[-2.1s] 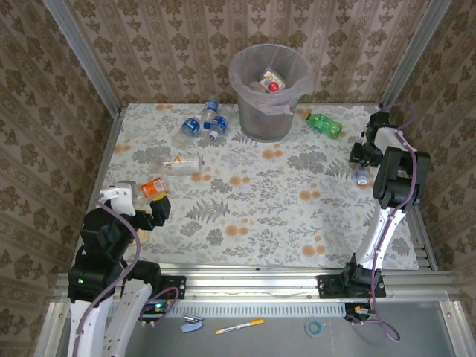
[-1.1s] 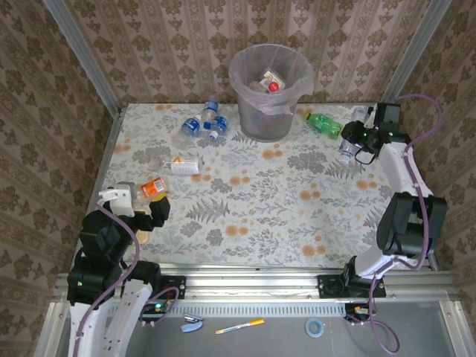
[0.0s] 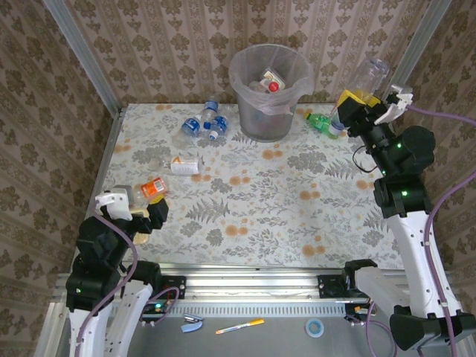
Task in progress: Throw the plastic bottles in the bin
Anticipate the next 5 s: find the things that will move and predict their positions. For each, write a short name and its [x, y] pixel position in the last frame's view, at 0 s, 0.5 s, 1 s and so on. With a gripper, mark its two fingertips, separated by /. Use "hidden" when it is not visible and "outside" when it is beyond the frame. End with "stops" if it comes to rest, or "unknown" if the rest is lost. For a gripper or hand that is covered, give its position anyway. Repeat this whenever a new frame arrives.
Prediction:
clear bottle with pale cap: [359, 94] [359, 87] [358, 80] [351, 69] [333, 53] [301, 39] [296, 55] [291, 72] stops
robot's right gripper: [346, 92]/[356, 92] [349, 82]/[359, 81] [343, 79]/[353, 78] [337, 69]/[348, 68] [325, 51]/[335, 51] [283, 43]/[299, 46] [288, 46]/[310, 48] [325, 74]/[349, 83] [341, 97]/[361, 110] [332, 114]/[349, 126] [324, 118]/[342, 126]

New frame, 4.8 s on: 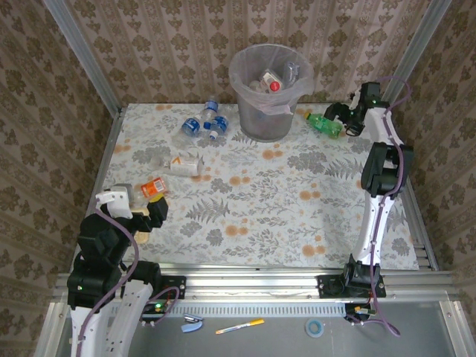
green bottle with yellow cap: [324, 124] [321, 122] [318, 121] [316, 121] [310, 122] [305, 126] [312, 144] [320, 137] [333, 118] [343, 100] [350, 84]
robot's right gripper: [327, 116]/[345, 126] [319, 119]/[338, 125] [312, 126]/[331, 129] [314, 122]/[332, 124] [306, 127]/[319, 127] [305, 134]/[317, 135] [310, 152]/[322, 155] [317, 147]/[329, 152] [327, 133]/[341, 136] [338, 116]/[353, 116] [341, 103]/[356, 101]

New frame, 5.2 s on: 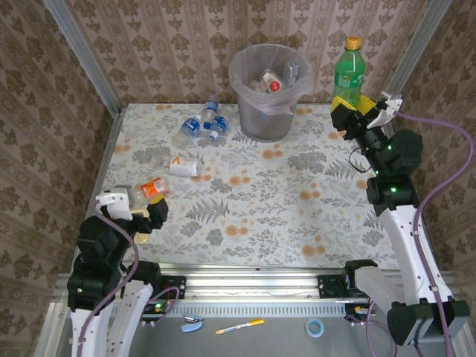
green bottle with yellow cap: [349, 77] [341, 57] [337, 30] [303, 18] [278, 61] [270, 76] stops
red-capped bottle: [271, 81] [271, 81] [271, 81] [271, 81] [259, 84] [255, 85] stops
robot's left gripper: [129, 194]/[160, 195] [129, 194]/[160, 195] [129, 194]/[160, 195] [129, 194]/[160, 195] [129, 194]/[160, 195] [129, 194]/[160, 195] [130, 194]/[161, 194] [142, 193]/[170, 188] [135, 198]/[158, 181] [138, 203]/[147, 177] [144, 201]/[150, 176]
robot's right gripper: [339, 98]/[353, 96] [332, 78]/[346, 76] [328, 54]/[342, 52] [298, 39]/[311, 40] [288, 65]/[308, 68] [297, 72]/[321, 71] [303, 98]/[327, 95] [300, 130]/[322, 125] [299, 163]/[319, 157] [301, 171]/[321, 165] [301, 178]/[321, 174]

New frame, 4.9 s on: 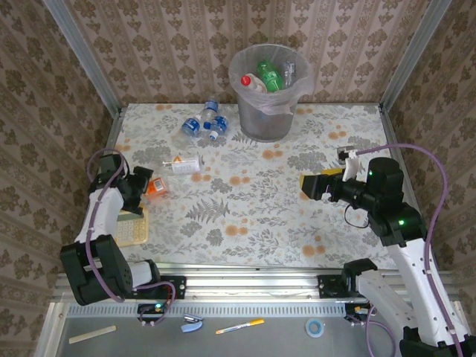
orange-label bottle: [147, 190] [148, 190] [148, 191] [148, 191] [149, 191] [151, 191] [147, 180] [147, 171] [148, 163] [160, 154] [192, 150]
robot's left gripper: [143, 203]/[151, 177] [145, 202]/[150, 177] [150, 201]/[154, 182] [150, 199]/[154, 182] [151, 199]/[155, 183] [151, 195]/[155, 184] [148, 189]/[153, 179] [145, 175]/[151, 167] [147, 172]/[155, 165] [152, 164]/[160, 158] [185, 154]/[194, 155]
robot's right gripper: [301, 177]/[321, 173] [302, 180]/[322, 176] [302, 183]/[322, 179] [302, 185]/[322, 181] [302, 185]/[323, 182] [303, 186]/[324, 182] [304, 186]/[324, 182] [304, 186]/[324, 182] [304, 186]/[324, 182] [304, 186]/[324, 182] [298, 180]/[316, 177]

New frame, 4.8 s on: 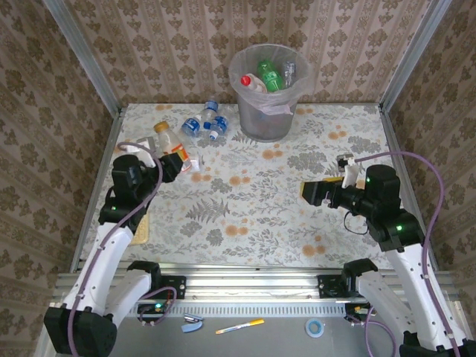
orange-label bottle: [173, 147] [221, 153] [254, 167] [263, 175] [265, 175] [268, 173] [273, 168] [282, 144] [289, 107] hidden hidden
robot's left gripper: [170, 157]/[179, 154] [215, 158]/[224, 162] [245, 170]/[253, 178] [256, 177]/[262, 185] [259, 176]/[264, 185] [256, 172]/[269, 197] [235, 172]/[251, 197] [201, 178]/[224, 197] [190, 179]/[215, 195] [187, 179]/[213, 194] [184, 178]/[210, 191]
robot's right gripper: [302, 184]/[322, 181] [279, 181]/[295, 176] [257, 179]/[271, 171] [255, 175]/[267, 168] [256, 172]/[264, 167] [259, 170]/[269, 165] [265, 165]/[276, 160] [272, 144]/[285, 137] [279, 104]/[296, 94] [294, 75]/[315, 66] [285, 35]/[304, 30]

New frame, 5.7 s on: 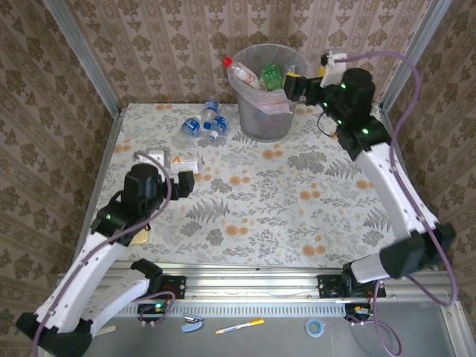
white-label clear bottle: [179, 165] [179, 165] [180, 164] [182, 161] [184, 161] [186, 162] [189, 164] [191, 169] [195, 174] [202, 173] [209, 173]
robot's left gripper: [158, 173]/[188, 173] [160, 180]/[184, 169] [167, 183]/[186, 167] [171, 189]/[185, 175] [170, 192]/[183, 177] [163, 172]/[184, 162] [177, 177]/[198, 177] [184, 177]/[199, 178] [186, 188]/[201, 190] [190, 189]/[206, 191] [195, 187]/[210, 190]
robot's right gripper: [289, 75]/[319, 71] [293, 133]/[318, 125] [288, 177]/[311, 167] [291, 185]/[313, 175] [291, 186]/[313, 177] [290, 187]/[312, 178] [290, 189]/[312, 179] [288, 190]/[310, 181] [288, 189]/[309, 180] [287, 188]/[309, 179] [281, 186]/[301, 178]

